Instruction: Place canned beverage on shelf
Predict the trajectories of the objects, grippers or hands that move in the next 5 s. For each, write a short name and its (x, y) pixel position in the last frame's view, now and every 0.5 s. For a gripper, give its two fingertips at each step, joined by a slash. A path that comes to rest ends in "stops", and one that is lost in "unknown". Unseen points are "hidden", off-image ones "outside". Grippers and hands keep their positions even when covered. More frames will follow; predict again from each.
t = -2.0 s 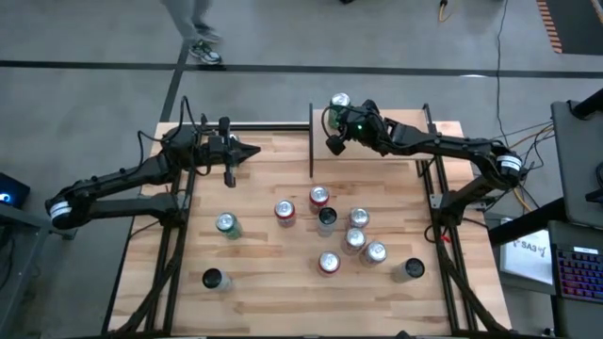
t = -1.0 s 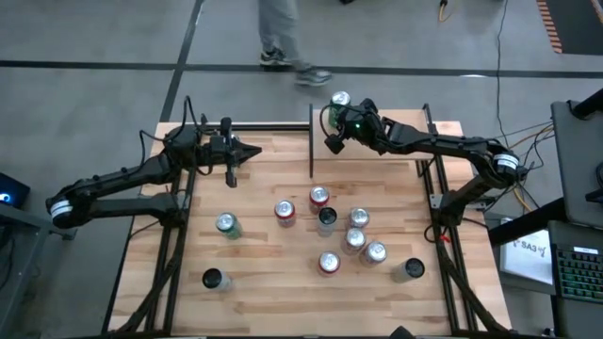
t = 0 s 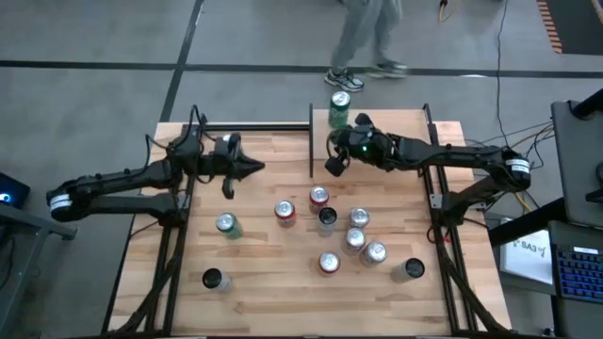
robot's left gripper: (265, 167)/(265, 167) (268, 183)/(268, 183) (279, 192)/(279, 192) (282, 192)/(282, 192) (281, 193)/(281, 193) (281, 193)/(281, 193) (282, 192)/(282, 192) (286, 201)/(286, 201) (288, 214)/(288, 214) (277, 223)/(277, 223) (289, 221)/(289, 221)
robot's right gripper: (328, 137)/(328, 137) (323, 155)/(324, 155) (331, 139)/(331, 139) (339, 127)/(339, 127) (336, 126)/(336, 126) (339, 112)/(339, 112) (331, 138)/(331, 138) (322, 195)/(322, 195) (342, 227)/(342, 227) (359, 231)/(359, 231) (347, 204)/(347, 204)

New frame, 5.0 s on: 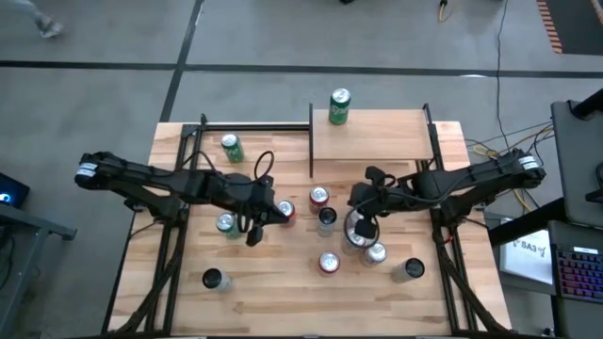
robot's right gripper: (347, 204)/(347, 204) (336, 206)/(336, 205) (333, 213)/(337, 198) (333, 215)/(337, 196) (326, 223)/(329, 204) (322, 219)/(325, 200) (328, 225)/(333, 207) (328, 224)/(333, 206) (328, 227)/(331, 206) (330, 233)/(334, 210) (327, 227)/(329, 213)

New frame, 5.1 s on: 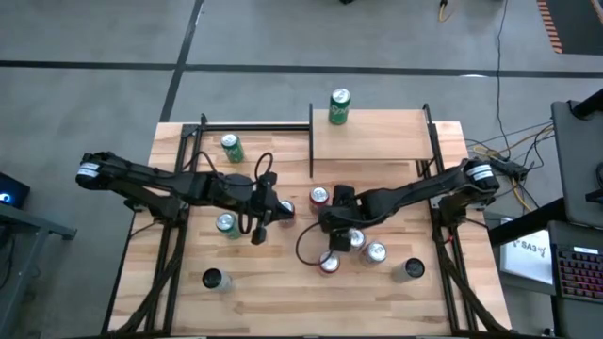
slim silver can with black top: (329, 218) (321, 211) (319, 211) (319, 210) (314, 196) (309, 191) (303, 177) (303, 177) (312, 169) (337, 151) (360, 136)
robot's left gripper: (294, 216)/(294, 217) (302, 211)/(300, 228) (315, 205)/(315, 228) (316, 203)/(319, 223) (314, 191)/(319, 207) (306, 181)/(312, 198) (300, 168)/(309, 184) (300, 168)/(309, 184) (295, 163)/(311, 187) (297, 165)/(311, 188) (289, 173)/(294, 194)
robot's right gripper: (328, 226)/(329, 211) (321, 218)/(320, 201) (320, 218)/(318, 202) (316, 217)/(314, 201) (324, 200)/(328, 173) (333, 192)/(339, 167) (312, 195)/(319, 170) (289, 186)/(299, 163) (296, 176)/(303, 160) (328, 146)/(334, 131) (349, 138)/(353, 126)

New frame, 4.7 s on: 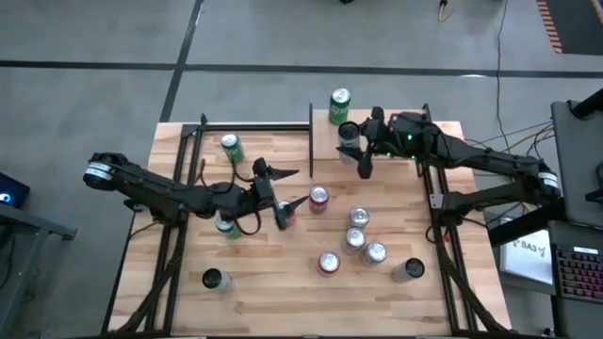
slim silver can with black top: (349, 142) (367, 131) (377, 128) (381, 130) (384, 131) (384, 131) (384, 131) (384, 131) (384, 131) (388, 131) (393, 131)
robot's left gripper: (299, 172)/(308, 195) (283, 171)/(288, 192) (279, 172)/(284, 192) (280, 172)/(284, 192) (280, 172)/(285, 192) (280, 173)/(285, 193) stops
robot's right gripper: (338, 144)/(342, 129) (358, 128)/(364, 116) (371, 123)/(379, 113) (373, 125)/(383, 116) (372, 125)/(384, 114) (377, 114)/(390, 102) (370, 114)/(380, 100) (360, 121)/(367, 113) (375, 119)/(375, 119) (385, 119)/(385, 119) (397, 125)/(397, 125)

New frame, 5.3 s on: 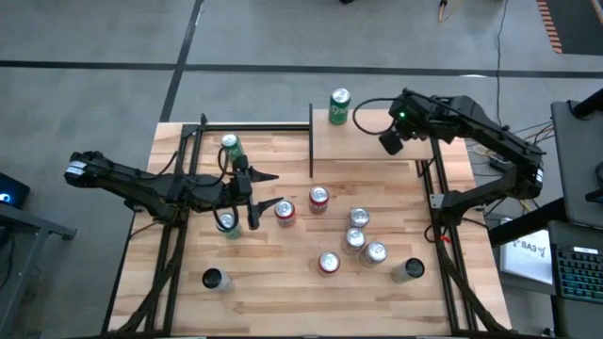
robot's right gripper: (399, 124)/(399, 124) (400, 109)/(400, 109) (402, 113)/(402, 113) (409, 118)/(409, 118) (410, 121)/(411, 121) (414, 115)/(414, 115) (410, 120)/(410, 120) (415, 118)/(415, 118) (416, 120)/(417, 119) (411, 116)/(411, 115) (408, 114)/(408, 114)

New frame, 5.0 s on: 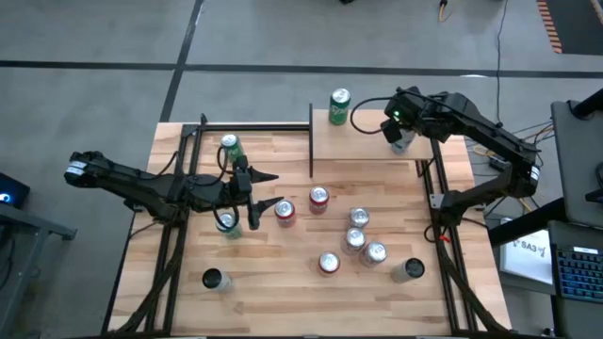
robot's left gripper: (279, 177)/(284, 196) (286, 181)/(291, 199) (299, 187)/(304, 205) (299, 188)/(305, 206) (299, 187)/(305, 206) (299, 187)/(305, 206) (299, 187)/(305, 206) (299, 187)/(304, 206) (299, 187)/(304, 206) (295, 188)/(300, 206) (294, 188)/(299, 207)
robot's right gripper: (408, 114)/(408, 114) (406, 110)/(407, 110) (407, 103)/(407, 103) (412, 100)/(413, 99) (417, 98)/(417, 98) (422, 109)/(422, 109) (419, 115)/(419, 115) (419, 117)/(419, 117) (421, 112)/(421, 112) (390, 134)/(390, 134) (369, 175)/(369, 175)

